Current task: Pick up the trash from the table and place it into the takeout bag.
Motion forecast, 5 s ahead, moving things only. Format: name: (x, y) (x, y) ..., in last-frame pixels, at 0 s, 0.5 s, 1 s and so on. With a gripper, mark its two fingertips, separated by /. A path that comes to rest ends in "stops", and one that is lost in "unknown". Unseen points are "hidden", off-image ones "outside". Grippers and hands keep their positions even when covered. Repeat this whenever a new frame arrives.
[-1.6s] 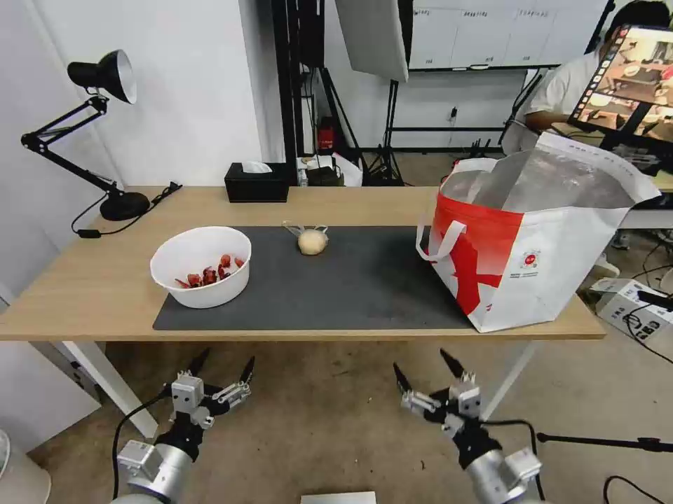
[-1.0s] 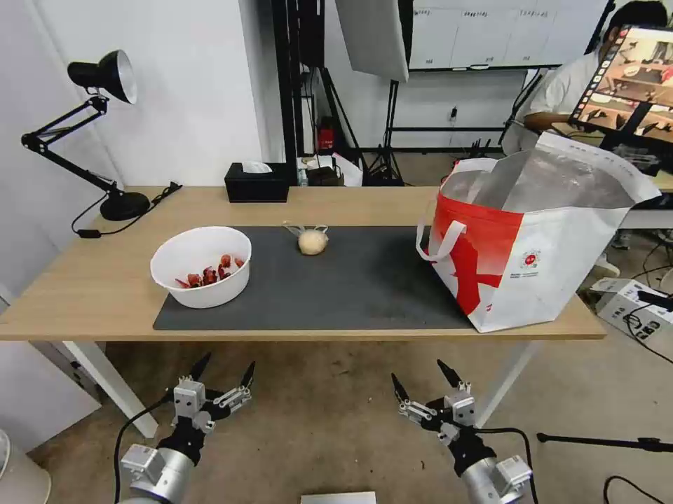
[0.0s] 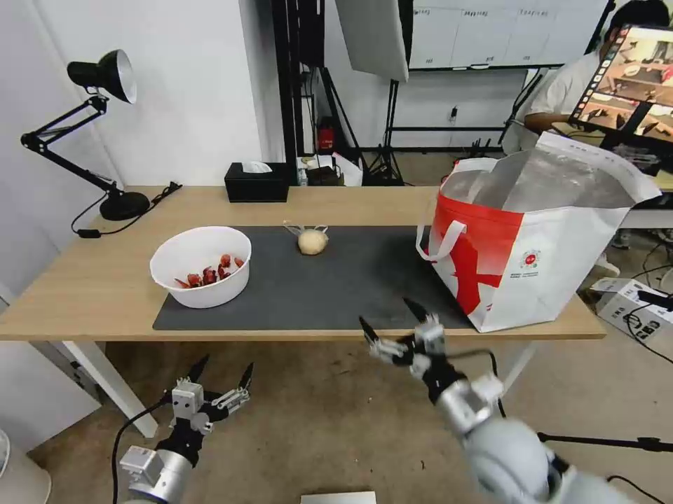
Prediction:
bun in clear plastic bag: (311, 240) (311, 240) (311, 240) (311, 240) (311, 240) (317, 228) (325, 213) (332, 198) (425, 161) (502, 150) (509, 160)
robot's right gripper: (406, 304)/(363, 323) (357, 214)/(316, 233) (336, 208)/(299, 218) (333, 225)/(300, 235) (328, 231)/(295, 241) (321, 238)/(301, 244) (313, 243)/(310, 244) (338, 205)/(334, 207) (439, 154)/(435, 155) (499, 158)/(495, 158) (520, 167)/(494, 167)

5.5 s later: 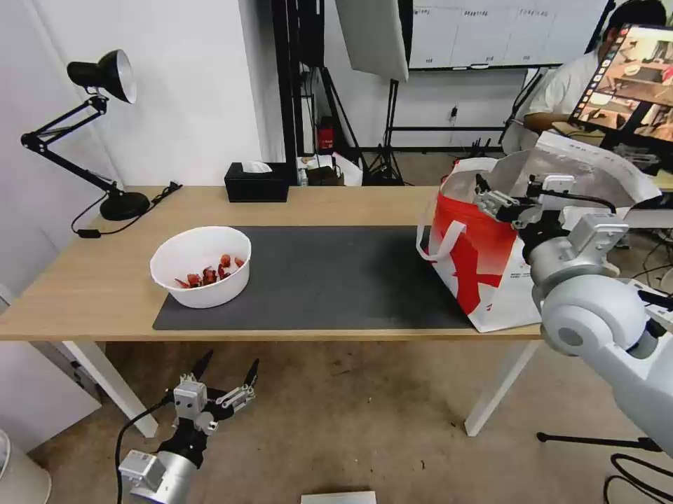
robot's left gripper: (211, 353)/(258, 361) (210, 349)/(257, 357) (205, 349)/(253, 356) (205, 350)/(252, 357) (207, 352)/(255, 360) (208, 357)/(255, 364) (167, 287)/(218, 296) (127, 232)/(176, 236) (134, 253)/(176, 251) (143, 277)/(181, 267) (144, 281)/(182, 266)
robot's right gripper: (534, 178)/(478, 177) (532, 165)/(476, 164) (481, 194)/(429, 198) (471, 280)/(421, 289) (465, 330)/(416, 339) (464, 345)/(416, 352) stops

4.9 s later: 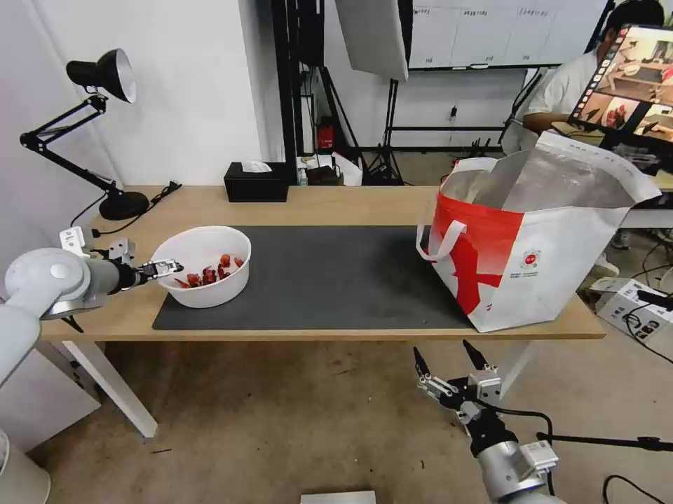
white bowl of crayfish shells: (201, 267) (200, 265) (201, 265) (205, 265) (222, 233) (252, 184) (306, 155) (367, 129) (463, 115) (520, 133) (531, 155)
robot's left gripper: (145, 280)/(183, 266) (151, 281)/(175, 272) (166, 277)/(169, 276) (171, 274)/(171, 274) (181, 231)/(181, 231) (202, 178)/(203, 178) (248, 154)/(248, 154) (325, 117)/(325, 117) (394, 108)/(394, 108) (467, 129)/(467, 129) (471, 139)/(471, 139)

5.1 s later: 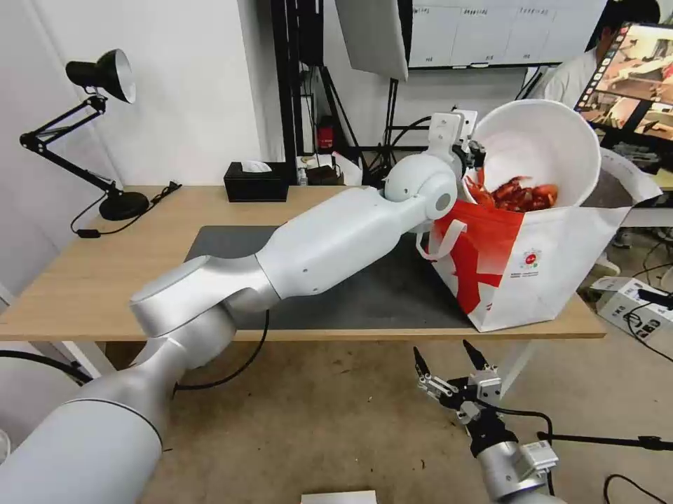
white bowl of crayfish shells: (531, 160) (525, 198) (515, 217) hidden hidden hidden hidden hidden hidden hidden hidden
robot's left gripper: (474, 142)/(475, 142) (475, 180)/(475, 180) (470, 196)/(470, 196) (473, 185)/(496, 192) (468, 160)/(519, 170) (385, 147)/(432, 155) (334, 168)/(379, 175) (268, 201)/(314, 206) (214, 231)/(266, 235) (170, 274)/(227, 274) (139, 314)/(203, 309)

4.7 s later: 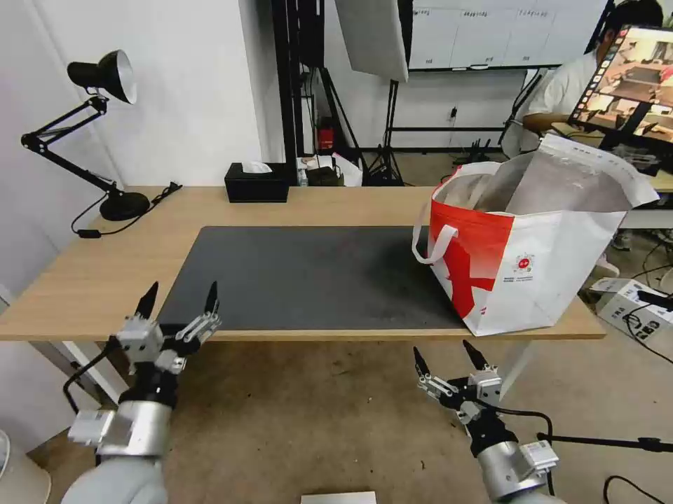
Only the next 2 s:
robot's left gripper: (153, 292)/(214, 290) (140, 322)/(205, 317) (131, 346)/(198, 340) (126, 358)/(193, 350) (126, 358)/(194, 350)

